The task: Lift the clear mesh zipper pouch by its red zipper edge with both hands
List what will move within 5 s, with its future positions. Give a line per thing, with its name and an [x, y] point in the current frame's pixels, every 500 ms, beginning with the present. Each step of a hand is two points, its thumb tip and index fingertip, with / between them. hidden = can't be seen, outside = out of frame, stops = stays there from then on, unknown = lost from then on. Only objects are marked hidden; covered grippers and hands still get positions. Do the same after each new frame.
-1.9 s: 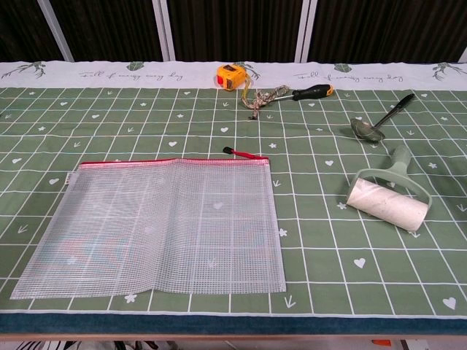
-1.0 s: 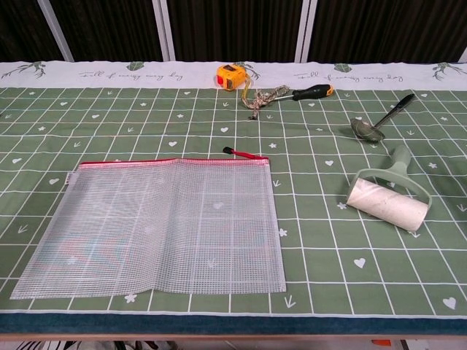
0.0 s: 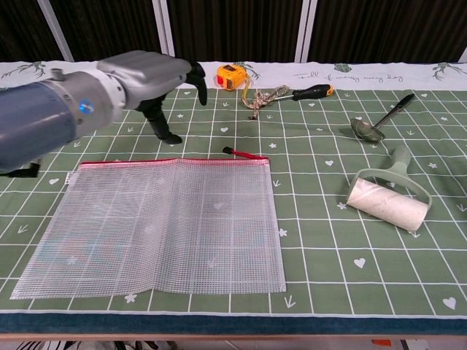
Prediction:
clear mesh zipper pouch: [163, 225] [163, 225] [163, 225] [163, 225] [163, 225] [162, 226] [181, 213] [217, 188] [238, 175] [243, 173] [245, 172]
left hand: [180, 141]/[204, 103] [206, 150]/[222, 123] [228, 158]/[238, 142] [235, 161]/[241, 150] [235, 160]/[240, 152] [238, 155]/[242, 148] [272, 105]/[276, 98] [299, 57]/[304, 48] [314, 34]/[318, 25] [318, 30]/[322, 21] [320, 29]/[324, 20]
right hand: outside outside outside outside outside outside outside outside [353, 85]/[350, 77] [333, 81]/[333, 74] [314, 77]/[319, 72]

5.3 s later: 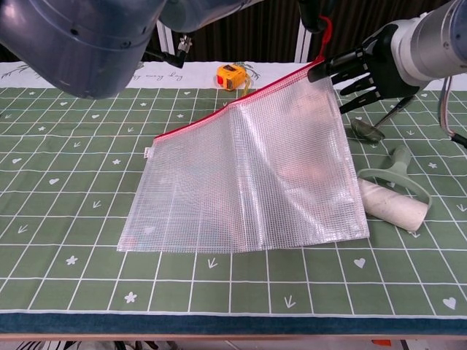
clear mesh zipper pouch: [247, 171] [246, 171] [246, 167] [254, 160] [286, 154] [311, 147] [308, 136] [307, 109] [314, 83] [299, 63] [278, 44]
left hand: [320, 28]/[325, 19] [321, 26]/[325, 17] [317, 26]/[321, 17] [305, 30]/[310, 21] [279, 36]/[285, 26] [261, 41]/[267, 31] [263, 34]/[269, 23] [258, 29]/[264, 18] [243, 28]/[249, 18] outside outside
right hand: [309, 77]/[316, 71] [314, 69]/[318, 67] [314, 64]/[318, 62] [317, 51]/[322, 50] [326, 39]/[331, 38] [331, 29]/[335, 28] [331, 14]/[336, 12] outside outside outside outside

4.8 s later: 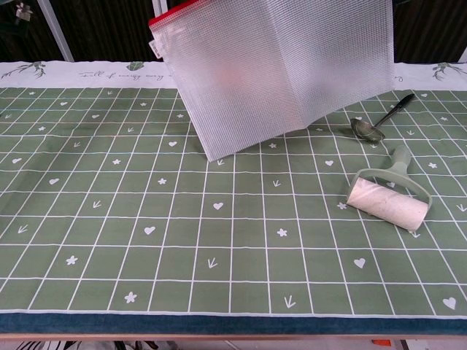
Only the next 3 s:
clear mesh zipper pouch: [280, 51] [276, 33] [283, 26] [304, 58] [318, 141] [320, 188] [320, 189]

